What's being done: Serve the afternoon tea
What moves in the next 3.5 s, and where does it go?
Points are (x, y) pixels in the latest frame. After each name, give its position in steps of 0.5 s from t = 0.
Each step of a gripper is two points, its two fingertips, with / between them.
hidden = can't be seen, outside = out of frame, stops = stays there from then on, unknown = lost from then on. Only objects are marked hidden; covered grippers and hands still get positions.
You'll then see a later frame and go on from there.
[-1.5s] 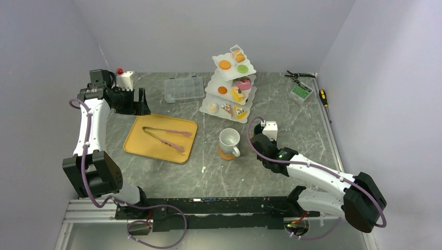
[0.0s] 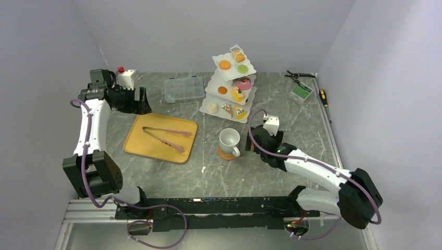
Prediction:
robot's left gripper: (135, 108)/(151, 110) (130, 103)/(148, 105) (137, 123)/(153, 122) (140, 122)/(156, 123) (143, 122)/(160, 123) stops
robot's right gripper: (251, 141)/(270, 144) (280, 96)/(300, 105) (299, 115)/(315, 126) (298, 117)/(316, 127) (288, 121)/(306, 127) stops

